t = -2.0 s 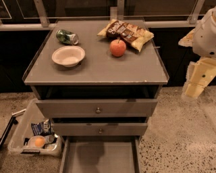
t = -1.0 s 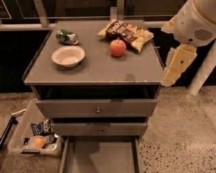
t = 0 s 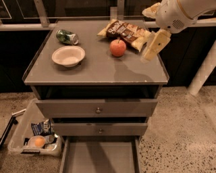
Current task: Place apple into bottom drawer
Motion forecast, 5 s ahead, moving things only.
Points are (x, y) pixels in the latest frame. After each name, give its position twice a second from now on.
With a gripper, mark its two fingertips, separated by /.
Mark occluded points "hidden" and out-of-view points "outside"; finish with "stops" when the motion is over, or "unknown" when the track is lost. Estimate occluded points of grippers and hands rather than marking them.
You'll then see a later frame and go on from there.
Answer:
robot gripper: (144, 60)/(143, 13) (138, 59)/(140, 13) (131, 55)/(137, 13) (130, 54)/(141, 16) (129, 53)/(142, 21) (124, 55)/(136, 28) (118, 57)/(130, 33) (114, 58)/(123, 37) (113, 54)/(118, 42) stops

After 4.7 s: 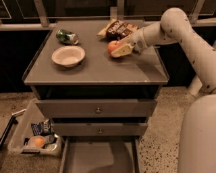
red apple: (116, 49) (114, 48) (115, 46) (120, 44) (130, 48) (140, 55) (145, 66) (149, 83) (150, 100) (147, 103) (138, 111)
robot gripper: (113, 54)/(118, 42) (112, 53)/(116, 41) (113, 52)/(118, 38) (117, 51)/(122, 35) (127, 56)/(132, 37) (136, 64)/(141, 43) (142, 76)/(148, 54) (145, 94)/(150, 71) (147, 110)/(152, 89) (144, 114)/(148, 92) (135, 121)/(138, 100)

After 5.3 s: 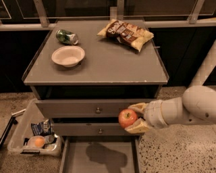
red apple: (128, 119) (127, 124) (125, 129) (126, 133) (122, 138) (118, 143) (117, 148) (116, 149) (115, 152) (114, 154) (113, 156)
robot gripper: (126, 129)/(129, 108) (124, 134)/(128, 114) (122, 138)/(127, 120) (122, 141)/(128, 124) (118, 146)/(124, 129) (115, 151)/(120, 135) (113, 155)/(119, 141) (113, 156)/(119, 142) (112, 159)/(118, 145) (111, 161)/(117, 147) (109, 162)/(116, 149)

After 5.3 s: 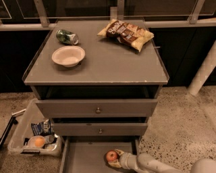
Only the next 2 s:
red apple: (112, 156) (111, 157) (111, 157) (111, 159) (112, 161)
robot gripper: (109, 163)/(115, 150) (108, 164)/(114, 151) (108, 164)/(114, 151) (107, 166)/(114, 151) (107, 171)/(115, 149)

